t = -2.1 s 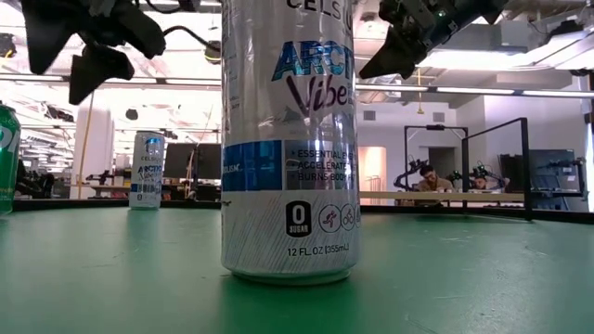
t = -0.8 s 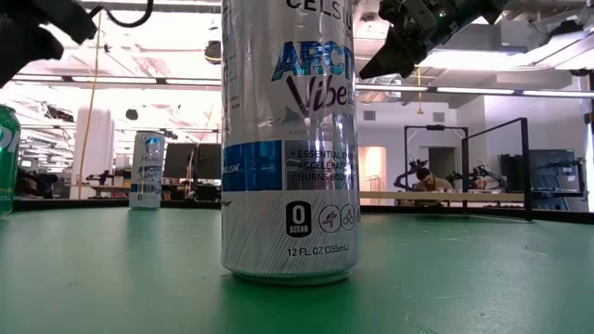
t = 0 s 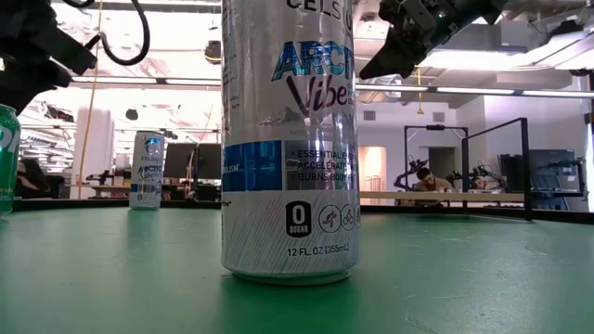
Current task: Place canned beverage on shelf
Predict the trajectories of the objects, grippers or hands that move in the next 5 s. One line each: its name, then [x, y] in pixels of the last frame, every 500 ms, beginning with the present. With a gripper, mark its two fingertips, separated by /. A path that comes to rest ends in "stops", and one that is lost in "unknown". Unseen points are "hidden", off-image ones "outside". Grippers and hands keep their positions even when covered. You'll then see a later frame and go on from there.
green Sprite can: [5, 159] [5, 159] [19, 143] [164, 116] hidden hidden hidden hidden hidden hidden hidden
robot's left gripper: outside outside [18, 122]/outside [220, 110]/[202, 99] [295, 149]/[279, 144] [296, 162]/[272, 155] [288, 115]/[268, 104] [243, 81]/[233, 76] [231, 92]/[227, 82] [217, 124]/[216, 115] [217, 146]/[213, 146]
robot's right gripper: [360, 77]/[360, 77] [361, 77]/[361, 78] [379, 71]/[379, 72] [416, 59]/[416, 59] [431, 75]/[431, 76] [436, 78]/[436, 79] [436, 78]/[436, 78] [389, 58]/[389, 59] [312, 55]/[312, 55] [282, 80]/[282, 81] [279, 87]/[282, 97]

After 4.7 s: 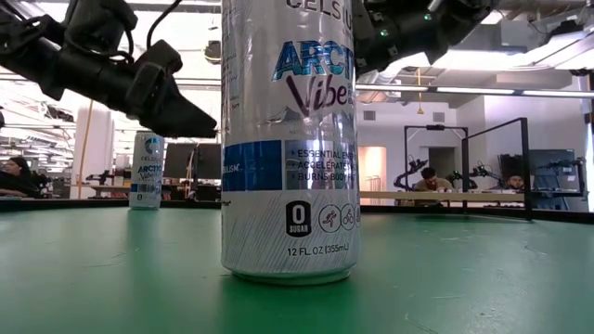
robot's left gripper: [217, 135]/[216, 128] [210, 152]/[204, 153] [200, 142]/[200, 138] [200, 141]/[200, 139] [198, 146]/[199, 144] [196, 151]/[196, 150] [196, 151]/[196, 149] [197, 129]/[192, 120] [183, 127]/[176, 115] [178, 140]/[174, 132] [167, 164]/[160, 161]
robot's right gripper: [275, 79]/[276, 85] [283, 96]/[288, 107] [288, 111]/[294, 120] [285, 125]/[291, 135] [280, 115]/[287, 124] [283, 97]/[287, 108] [287, 117]/[293, 127] [293, 123]/[297, 134] [280, 137]/[286, 147] [290, 121]/[294, 133] [320, 85]/[320, 100]

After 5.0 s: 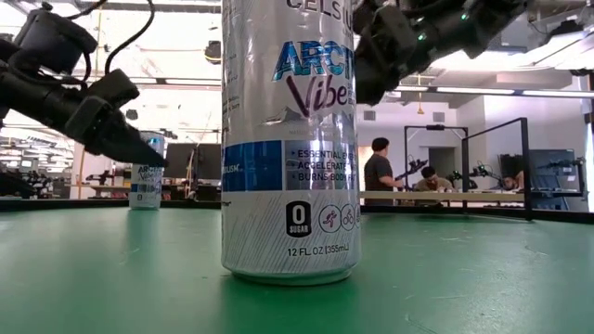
green Sprite can: hidden [394, 123] [399, 137] [384, 146] [374, 159] stops
robot's left gripper: [167, 164]/[160, 161] [169, 159]/[162, 152] [171, 114]/[161, 101] [165, 122]/[156, 108] stops
robot's right gripper: [320, 85]/[320, 100] [378, 79]/[379, 94] [395, 100]/[405, 108] [377, 114]/[387, 120] [364, 134]/[376, 138] [364, 134]/[376, 139] [365, 129]/[380, 134] [377, 84]/[388, 100] [436, 6]/[435, 57] outside outside

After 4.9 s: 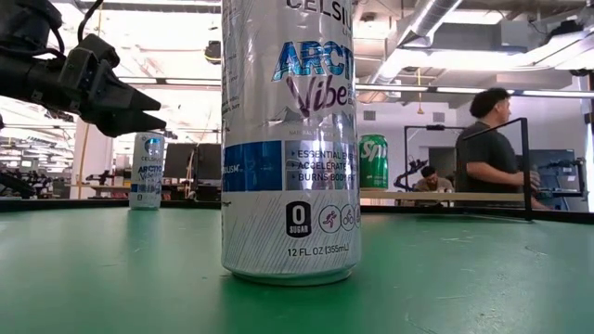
green Sprite can: hidden hidden hidden hidden hidden hidden hidden hidden hidden [479, 76] [410, 115]
robot's right gripper: outside outside outside outside outside outside outside outside outside [494, 43]/[473, 67] [414, 95]/[413, 105]

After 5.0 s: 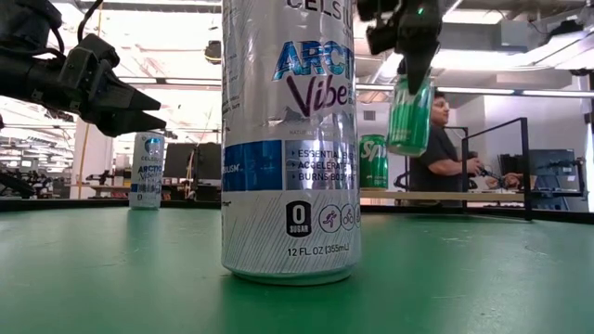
green Sprite can: [410, 115] [408, 144] [405, 155] [402, 156] stops
robot's right gripper: [414, 95]/[413, 105] [409, 135]/[411, 143] [406, 137]/[408, 144] [404, 137]/[406, 144] [404, 137]/[405, 144] [403, 137]/[405, 144] [395, 138]/[398, 145] [398, 137]/[400, 145] [403, 137]/[403, 145] [411, 137]/[410, 144] [420, 121]/[419, 129]

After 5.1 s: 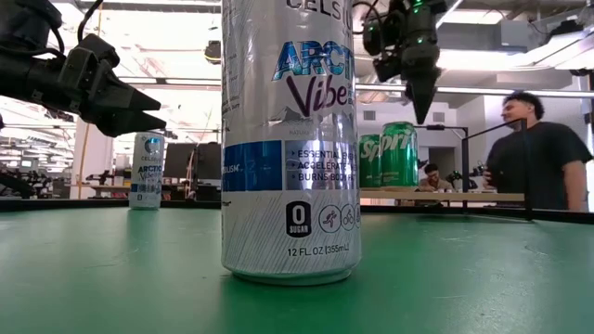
robot's left gripper: [165, 123]/[158, 108] [165, 123]/[158, 108] [165, 123]/[158, 108] [165, 123]/[158, 108] [165, 123]/[158, 108] [165, 123]/[158, 108] [165, 123]/[158, 108] [165, 123]/[158, 108] [165, 123]/[158, 108] [167, 112]/[163, 88] [168, 109]/[167, 73]
robot's right gripper: [424, 116]/[424, 125] [438, 129]/[444, 134] [432, 140]/[432, 140] [418, 132]/[418, 132] [409, 145]/[410, 145] [414, 135]/[414, 136] [400, 137]/[400, 137] [398, 136]/[398, 136] [379, 100]/[379, 100] [387, 83]/[387, 83] [379, 97]/[379, 97]

